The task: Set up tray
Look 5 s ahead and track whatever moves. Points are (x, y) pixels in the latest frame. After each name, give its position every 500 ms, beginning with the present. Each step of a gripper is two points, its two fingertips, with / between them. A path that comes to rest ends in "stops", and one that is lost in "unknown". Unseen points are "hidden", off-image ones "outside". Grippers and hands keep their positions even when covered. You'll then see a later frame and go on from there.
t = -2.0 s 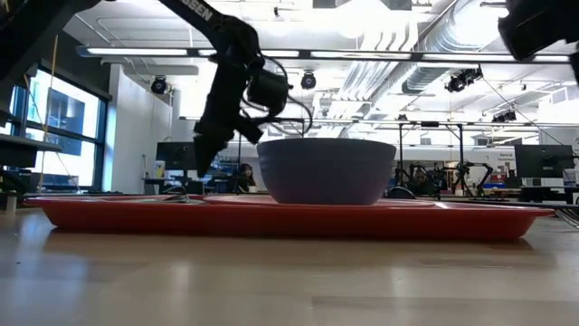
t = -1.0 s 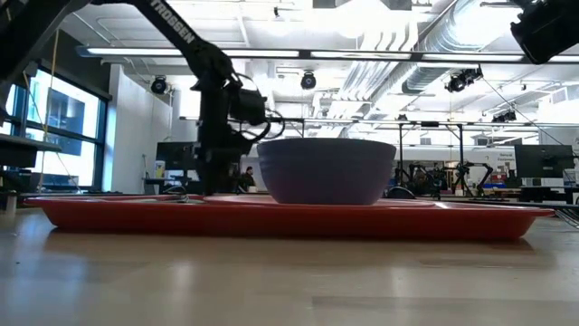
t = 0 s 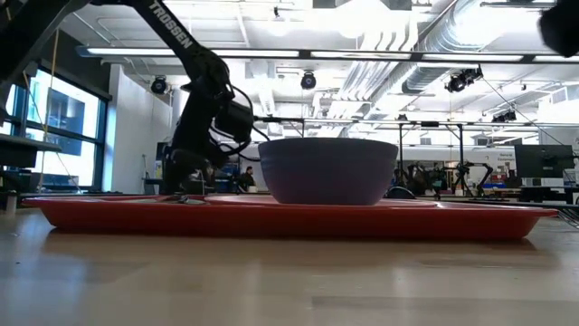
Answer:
robot's left gripper: (165, 196)/(167, 199) (193, 136)/(198, 136) (189, 96)/(197, 94) (191, 89)/(200, 85) (198, 85)/(206, 80) (202, 82)/(210, 76) (208, 76)/(216, 70) (207, 76)/(215, 70) (208, 76)/(216, 70) (224, 70)/(232, 63) (222, 70)/(230, 63)
robot's right gripper: outside outside outside outside outside outside outside outside outside (487, 86)/(487, 86) outside

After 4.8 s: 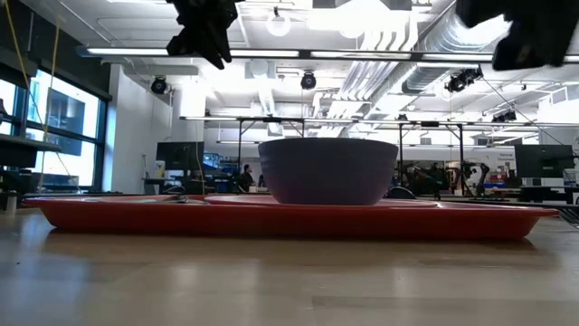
pink mug: hidden hidden hidden hidden (577, 81) (469, 130) (409, 174) (397, 175) stops
robot's right gripper: (561, 58)/(558, 62) outside outside outside outside (438, 117)/(438, 117) (403, 171)/(403, 171) (397, 174)/(397, 174) (397, 168)/(401, 169) (399, 154)/(402, 156) (434, 110)/(441, 113)

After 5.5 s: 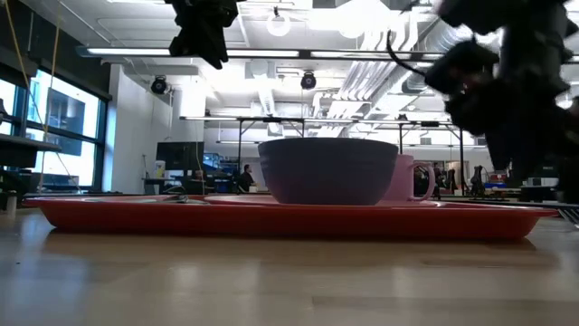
red tray: (290, 217) (290, 217) (290, 217) (291, 216) (296, 216) (310, 216) stops
purple bowl: (328, 171) (328, 171) (329, 171) (330, 172) (335, 172) (348, 172) stops
pink plate: (321, 201) (321, 201) (322, 201) (324, 201) (328, 201) (341, 201) stops
metal fork: (571, 217) (571, 217) (571, 217) (571, 217) (571, 217) (574, 218) (574, 218) (574, 218) (571, 221) (563, 204) (556, 161)
metal utensil: (170, 199) (170, 199) (171, 199) (174, 199) (180, 199) (191, 199) stops
robot's left gripper: (220, 70)/(226, 62) (214, 70)/(220, 61) (213, 70)/(219, 61) (213, 70)/(219, 61) (213, 70)/(219, 61) (213, 70)/(219, 61) (213, 71)/(219, 63) (177, 126)/(182, 123) (164, 168)/(169, 169) (175, 181)/(180, 182) (175, 185)/(178, 188)
robot's right gripper: (498, 169)/(510, 175) (493, 213)/(505, 218) (500, 217)/(504, 218) (491, 217)/(496, 219) (496, 217)/(505, 220) (508, 174)/(531, 182) outside outside outside outside outside

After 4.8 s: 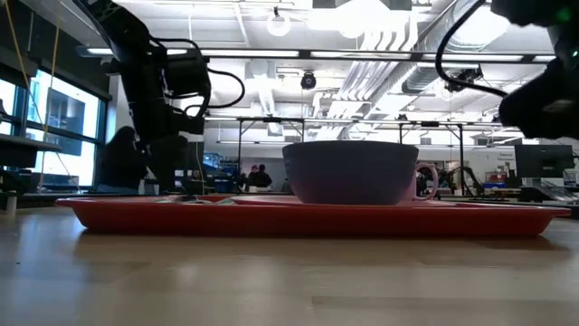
metal fork: (563, 194) (546, 112) (423, 44) (324, 79) (241, 111) (226, 134) (210, 157) (223, 170) (223, 183) (223, 187) (223, 197)
robot's left gripper: (169, 187)/(172, 190) (181, 181)/(185, 184) (179, 187)/(182, 191) (177, 187)/(181, 191) (180, 182)/(184, 187) (179, 141)/(183, 145) (181, 91)/(187, 92) (167, 82)/(174, 83) stops
robot's right gripper: outside outside (420, 46)/(420, 46) (287, 50)/(287, 50) (247, 115)/(247, 115) (241, 125)/(241, 125) (215, 143)/(215, 144) (230, 161)/(231, 161) (226, 179)/(226, 179) (223, 183)/(223, 183) (216, 177)/(224, 184)

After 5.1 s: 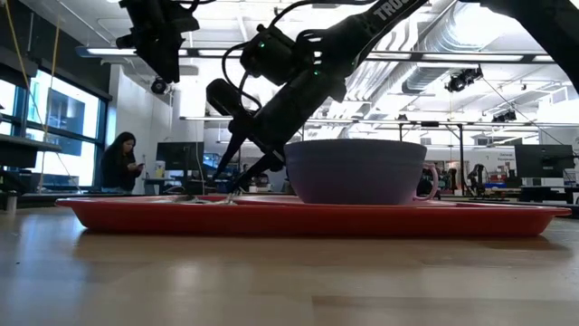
robot's left gripper: (170, 83)/(178, 82) (171, 83)/(179, 82) (174, 68)/(179, 59) (138, 97)/(144, 89) (69, 135)/(79, 129) (15, 197)/(31, 197) (27, 219)/(46, 216) (76, 212)/(94, 208) (104, 207)/(122, 202) (108, 208)/(126, 202) (102, 209)/(121, 203)
robot's right gripper: (215, 176)/(225, 185) (218, 133)/(227, 144) (311, 55)/(317, 63) (507, 93)/(514, 98) (515, 194)/(522, 197) (517, 209)/(517, 209) (521, 222)/(521, 222) (515, 225)/(515, 225) (518, 225)/(518, 225) (529, 227)/(529, 227) (513, 225)/(513, 225)

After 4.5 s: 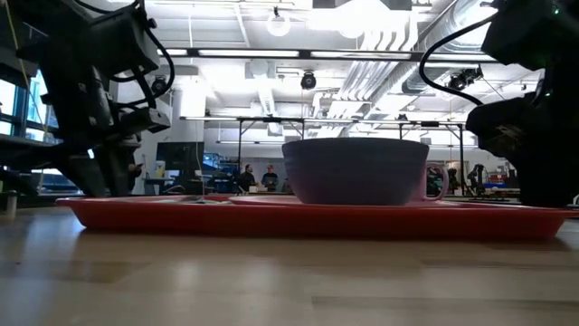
red tray: (318, 217) (313, 217) (308, 217) stops
robot's left gripper: (108, 208)/(126, 202) (102, 209)/(121, 203) (97, 210)/(115, 204) (98, 210)/(116, 205) (98, 210)/(116, 205) (81, 200)/(99, 197) (94, 141)/(107, 139) (181, 41)/(185, 30) (165, 40)/(166, 36) (166, 58)/(166, 58) (152, 63)/(149, 56)
robot's right gripper: (529, 227)/(529, 227) (513, 225)/(513, 225) (510, 224)/(510, 224) (510, 224)/(510, 224) (512, 225)/(513, 225) (513, 223)/(514, 224) (517, 187)/(526, 193) (487, 76)/(486, 85) (490, 59)/(490, 59) (489, 69)/(488, 69) (487, 58)/(487, 58)

